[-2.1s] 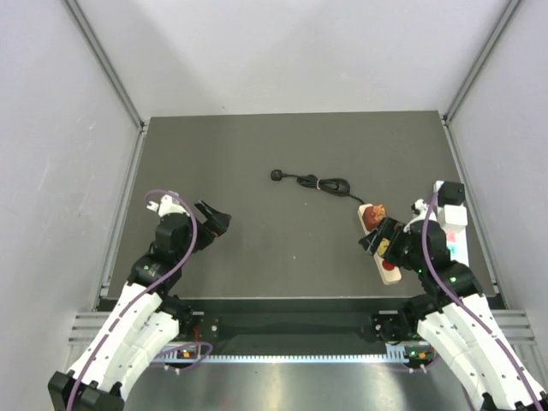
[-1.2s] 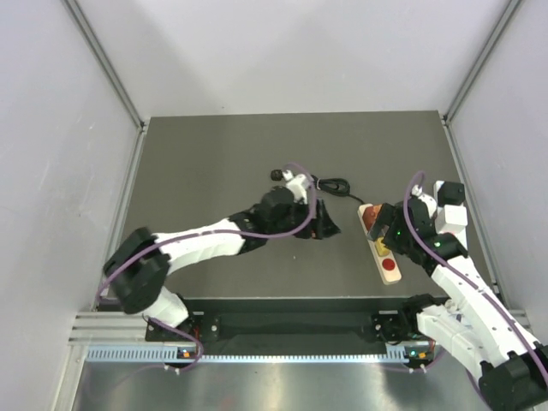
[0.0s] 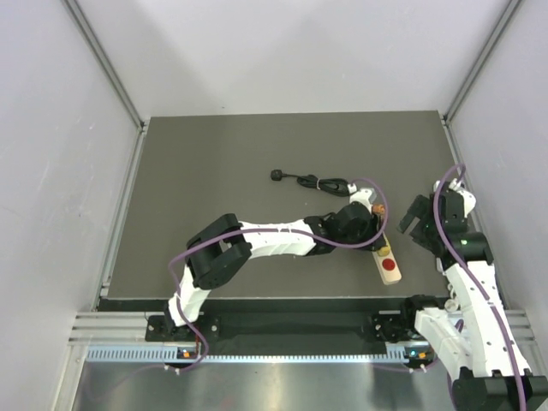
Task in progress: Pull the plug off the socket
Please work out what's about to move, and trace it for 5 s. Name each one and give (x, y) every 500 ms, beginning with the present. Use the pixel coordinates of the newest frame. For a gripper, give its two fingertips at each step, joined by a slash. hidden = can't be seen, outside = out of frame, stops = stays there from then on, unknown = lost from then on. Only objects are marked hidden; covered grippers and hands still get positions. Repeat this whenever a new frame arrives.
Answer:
robot's left gripper: (372, 240)/(384, 243) (375, 212)/(378, 212) (384, 215)/(385, 215) (382, 217)/(383, 217) (381, 218)/(381, 218) (381, 218)/(381, 218) (382, 218)/(382, 218) (384, 214)/(384, 214) (386, 214)/(386, 214) (387, 208)/(387, 208) (369, 203)/(372, 203)
robot's right gripper: (404, 225)/(432, 242) (390, 236)/(413, 246) (377, 246)/(397, 252) (378, 247)/(398, 251) (379, 241)/(392, 243) (378, 242)/(389, 243) (379, 244)/(387, 245) (380, 239)/(388, 240) (380, 238)/(389, 239) (384, 232)/(391, 233) (381, 239)/(388, 240)

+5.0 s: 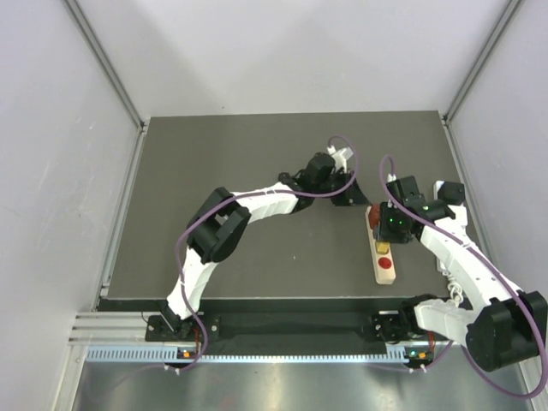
bundled black power cord: (325, 188) (326, 188) (327, 187) (332, 187) (338, 187) stops
red-brown cube adapter: (379, 216) (380, 215) (380, 215) hidden hidden (394, 213) (393, 216) hidden hidden hidden hidden
robot's left gripper: (366, 204)/(368, 203) (359, 251)/(359, 251) (376, 267)/(376, 267) (381, 262)/(381, 262) (384, 265)/(384, 265) (386, 267)/(386, 267) (385, 271)/(385, 271) (361, 268)/(371, 267) (370, 268)/(378, 266) (375, 272)/(380, 269) (379, 271)/(384, 267)

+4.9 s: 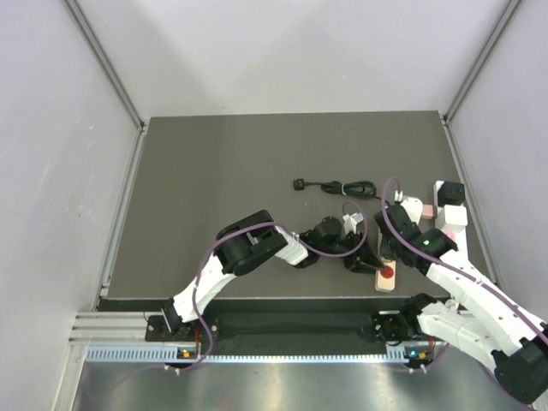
beige power strip with red sockets: (387, 251) (388, 246) (382, 244) (380, 241) (378, 239) (377, 239) (377, 239) (377, 239) (379, 239) (383, 238) (384, 240)
bundled black power cord: (341, 188) (341, 187) (334, 186) (332, 184) (331, 183) (330, 183) (330, 183) (330, 183) (330, 183) (334, 184) (338, 186)
yellow plug: (387, 255) hidden hidden (382, 246) (379, 243) (378, 242) (378, 242) (378, 242) (381, 242) hidden (385, 244)
red-brown cube adapter: hidden (391, 216) (386, 215) (383, 213) (381, 212) (380, 212) (380, 212) (380, 212) (382, 211) (386, 210) (390, 212)
robot's left gripper: (379, 271)/(384, 268) (380, 267)/(385, 263) (374, 267)/(378, 263) (370, 259)/(374, 256) (370, 259)/(374, 255) (369, 259)/(374, 255) (369, 259)/(374, 255) (369, 259)/(374, 255) (370, 259)/(375, 255) stops
robot's right gripper: (385, 248)/(393, 249) (387, 243)/(394, 244) (381, 243)/(388, 244) (382, 218)/(383, 218) (372, 227)/(390, 229) (372, 237)/(387, 240) (372, 243)/(384, 246) (373, 239)/(383, 242) (375, 241)/(383, 243) (379, 241)/(387, 243) (380, 243)/(387, 244)

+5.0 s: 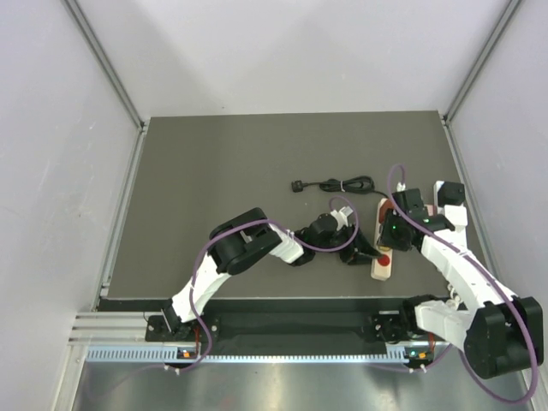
beige power strip with red sockets: (384, 240) (377, 239) (374, 236) (370, 235) stops
yellow plug: (385, 244) hidden hidden hidden hidden (245, 266) (237, 273) (242, 274) stops
red-brown cube adapter: (390, 212) hidden (380, 209) (377, 208) (377, 208) (377, 208) (377, 208) hidden (377, 208) hidden hidden
robot's left gripper: (374, 260)/(379, 256) (371, 259)/(376, 255) (363, 256)/(375, 250) (341, 254)/(362, 251) (287, 232)/(310, 234) (240, 212)/(266, 215) (230, 211)/(254, 212) (235, 212)/(259, 213) (248, 215)/(270, 216) (307, 250)/(322, 253) (328, 260)/(339, 260)
robot's right gripper: (380, 243)/(388, 244) (376, 227)/(384, 228) (375, 226)/(383, 226) (375, 225)/(383, 225) (332, 240)/(338, 238) (245, 269)/(248, 266) (235, 281)/(239, 276) (240, 265)/(252, 255) (301, 208)/(328, 203) (363, 226)/(388, 233) (360, 225)/(378, 230)

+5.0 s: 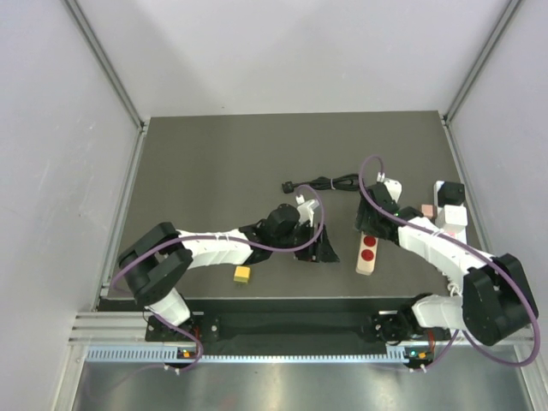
robot's left gripper: (328, 260)/(340, 261) (336, 263)/(345, 263) (347, 259)/(360, 258) (360, 255)/(372, 252) (364, 256)/(369, 253) (365, 257)/(371, 253) stops
robot's right gripper: (360, 225)/(377, 230) (364, 225)/(376, 228) (367, 224)/(375, 225) (369, 228)/(377, 229) (369, 232)/(376, 234) stops

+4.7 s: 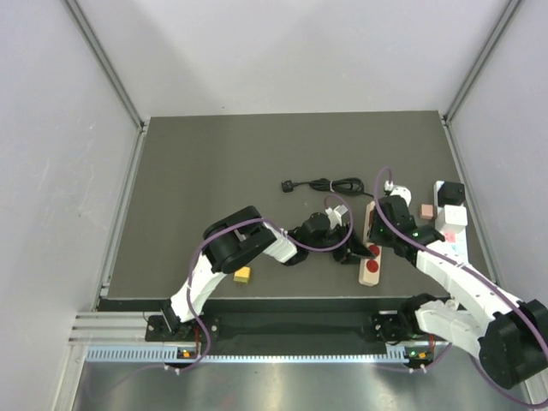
beige power strip with red sockets: (372, 244) (369, 241) (368, 237) stops
robot's left gripper: (368, 259)/(372, 256) (367, 258)/(372, 255) (364, 252)/(368, 248) (359, 250)/(372, 245) (353, 251)/(370, 247) (353, 251)/(371, 247) (356, 252)/(370, 249) (357, 253)/(369, 250) (358, 254)/(367, 251) stops
robot's right gripper: (371, 233)/(379, 234) (374, 230)/(382, 231) (376, 219)/(383, 221) (379, 214)/(386, 216) (401, 180)/(407, 184) (408, 173)/(413, 178) (408, 157)/(425, 172) (377, 165)/(403, 174) (367, 210)/(394, 216) (363, 209)/(389, 214) (365, 209)/(385, 214)

